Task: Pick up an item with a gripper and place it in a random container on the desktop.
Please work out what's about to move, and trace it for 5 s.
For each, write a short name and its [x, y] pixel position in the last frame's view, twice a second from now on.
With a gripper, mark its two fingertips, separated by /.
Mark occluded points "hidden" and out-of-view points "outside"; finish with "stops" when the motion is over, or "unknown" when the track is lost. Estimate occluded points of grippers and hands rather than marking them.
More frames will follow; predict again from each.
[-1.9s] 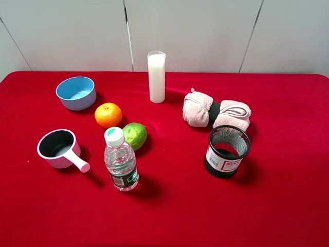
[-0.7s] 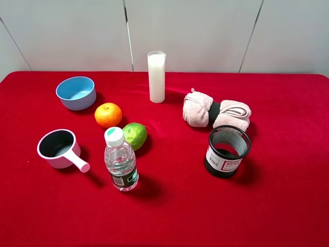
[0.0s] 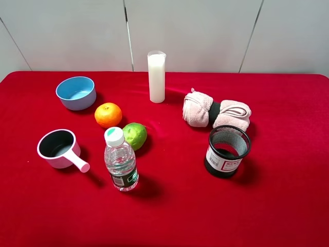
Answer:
black robot gripper: outside outside [0, 48]/[32, 64] [29, 61]/[67, 78] [54, 79]/[89, 97] [75, 89]/[105, 107] [82, 98]/[111, 115] [89, 107]/[116, 123] [95, 113]/[119, 128] [97, 113]/[117, 127] [96, 112]/[116, 125]

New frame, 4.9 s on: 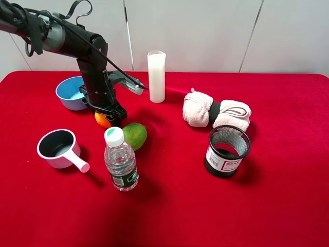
orange mandarin: [107, 115] [105, 108] [101, 99] [95, 86] [85, 82] [75, 78] [67, 76] [68, 78] [68, 80] [72, 85] [75, 90]
black robot gripper: [97, 113]/[117, 127] [94, 107]/[115, 121] [90, 99]/[113, 113] [83, 86]/[108, 100] [73, 83]/[98, 96] [63, 80]/[89, 92] [56, 78]/[81, 89] [57, 80]/[82, 90] [58, 82]/[82, 92] [56, 81]/[84, 90] [55, 79]/[86, 89]

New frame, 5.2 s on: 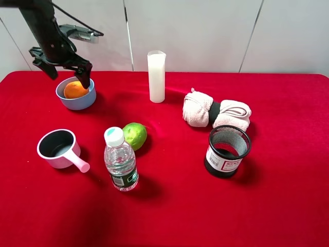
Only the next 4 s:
black robot gripper: [54, 79]/[86, 88] [38, 58]/[75, 67] [14, 44]/[57, 54] [4, 58]/[19, 68] outside outside outside outside outside

